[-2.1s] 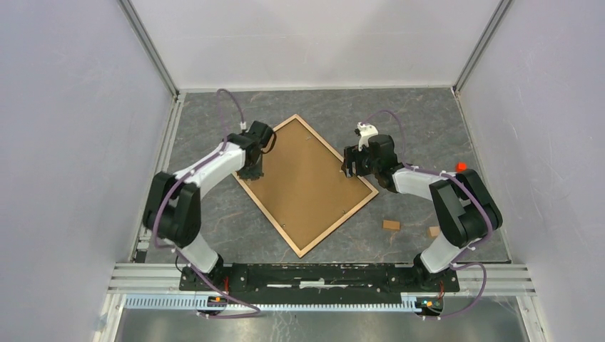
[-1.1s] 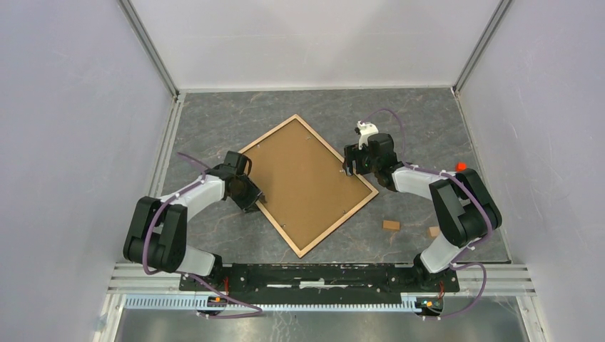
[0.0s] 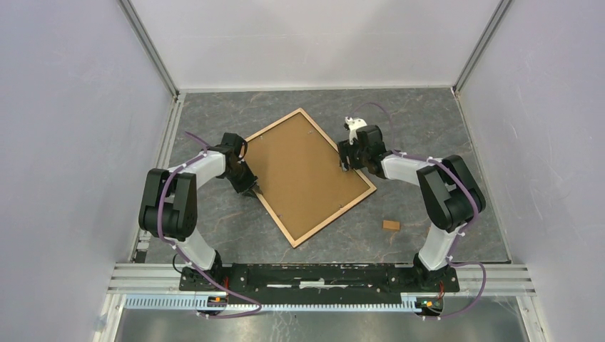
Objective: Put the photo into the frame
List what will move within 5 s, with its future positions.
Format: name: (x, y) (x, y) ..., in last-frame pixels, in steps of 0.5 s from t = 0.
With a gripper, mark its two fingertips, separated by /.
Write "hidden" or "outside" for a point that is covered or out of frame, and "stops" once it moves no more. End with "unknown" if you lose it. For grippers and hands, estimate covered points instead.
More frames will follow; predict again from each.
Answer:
robot's right gripper: (341, 163)/(358, 157) (342, 165)/(359, 159) (343, 165)/(358, 159) (345, 161)/(354, 159) (345, 162)/(357, 158) (348, 161)/(352, 159) (345, 161)/(361, 156) (324, 139)/(342, 133) (325, 142)/(340, 137) (323, 138)/(338, 134) (320, 135)/(334, 130)

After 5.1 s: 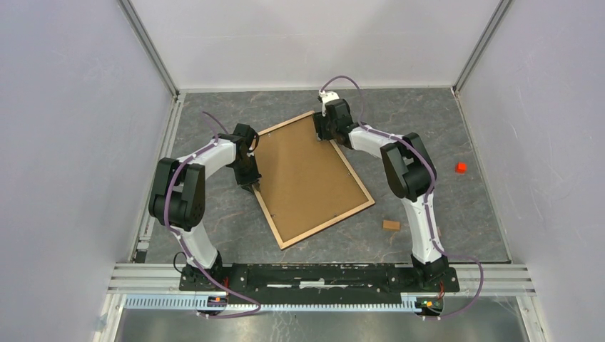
robot's left gripper: (256, 192)/(258, 191) (256, 192)/(258, 191) (256, 192)/(258, 191) (256, 192)/(258, 191) (256, 192)/(258, 191) (253, 189)/(270, 186) (222, 157)/(245, 153) (208, 156)/(231, 150) (206, 156)/(229, 150) (201, 158)/(227, 149) (244, 201)/(260, 186)
robot's right gripper: (319, 133)/(332, 130) (318, 133)/(330, 129) (320, 134)/(331, 131) (325, 132)/(328, 131) (323, 133)/(329, 131) (342, 153)/(365, 145) (324, 204)/(347, 192) (267, 232)/(288, 217) (275, 232)/(286, 225) (279, 229)/(279, 229) (294, 226)/(294, 226)

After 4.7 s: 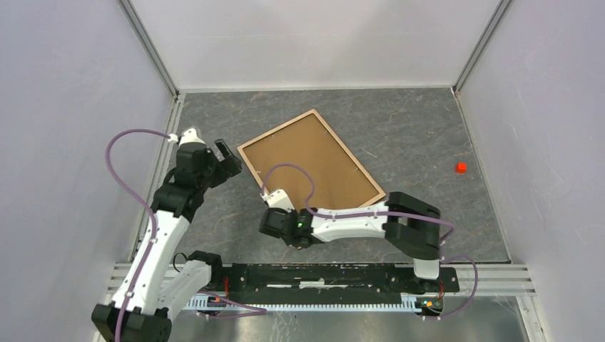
picture frame with brown backing: (309, 175) (310, 172) (310, 170) (311, 168) (308, 167) (296, 170) (283, 174) (270, 177) (260, 177) (253, 177) (243, 173)
robot's left gripper: (215, 174)/(239, 161) (263, 211)/(272, 194) (273, 195)/(277, 187) (273, 191)/(276, 184) (274, 188)/(277, 181) (271, 180)/(273, 176) (259, 184)/(261, 180) (244, 183)/(247, 178) (231, 188)/(234, 184) (220, 186)/(231, 173) (187, 180)/(203, 169)
robot's right gripper: (292, 230)/(292, 230) (292, 223)/(292, 223) (294, 222)/(294, 222) (292, 218)/(292, 218) (290, 215)/(290, 215) (284, 224)/(304, 203) (311, 236)/(323, 209) (298, 227)/(311, 206) (275, 239)/(285, 218) (275, 229)/(279, 222) (284, 209)/(287, 202)

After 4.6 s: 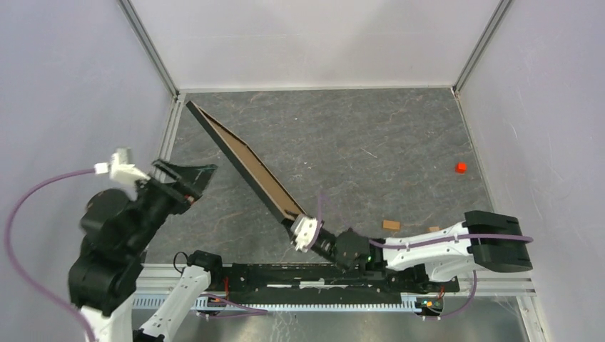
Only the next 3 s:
picture frame with brown backing: (248, 170) (241, 175) (234, 179) (232, 185) (233, 192) (234, 199) (234, 199)
robot's left gripper: (201, 176)/(215, 163) (192, 178)/(207, 167) (198, 173)/(214, 161) (209, 172)/(226, 160) (218, 172)/(235, 160) (218, 182)/(235, 172) (216, 182)/(233, 175)
robot's right gripper: (279, 218)/(283, 211) (286, 212)/(288, 205) (282, 178)/(284, 175) (283, 179)/(285, 178) (289, 190)/(293, 191) (291, 186)/(301, 181) (331, 189)/(352, 179)

